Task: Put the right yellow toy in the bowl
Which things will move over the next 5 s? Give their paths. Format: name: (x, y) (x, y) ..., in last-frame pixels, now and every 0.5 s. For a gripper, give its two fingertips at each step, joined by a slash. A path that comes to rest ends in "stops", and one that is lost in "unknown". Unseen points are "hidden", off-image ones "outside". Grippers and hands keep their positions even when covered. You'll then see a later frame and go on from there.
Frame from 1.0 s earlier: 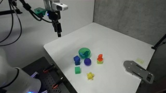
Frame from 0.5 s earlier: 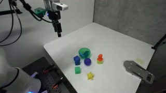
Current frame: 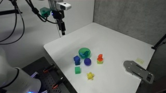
gripper: (63, 35)/(61, 31) (72, 35)/(69, 31) (83, 39)/(79, 35) (91, 47)/(87, 42) (93, 58)/(89, 52) (93, 59)/(89, 53) (94, 65)/(90, 58) (98, 74)/(94, 65) (104, 86)/(101, 75) outside/(105, 85) outside/(104, 89)

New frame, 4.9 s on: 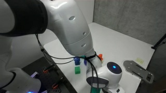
yellow toy figure: hidden hidden (101, 92) (102, 80) (98, 64) (90, 53) (85, 50) (83, 50) (84, 51) stops
gripper: outside/(104, 89) outside/(101, 91) outside/(101, 92) (103, 82)/(102, 79) (98, 65)/(97, 62) (89, 53)/(88, 50) (83, 48)/(81, 46) (82, 48)/(81, 47) (84, 49)/(81, 46) (86, 47)/(82, 42) (89, 43)/(84, 38)

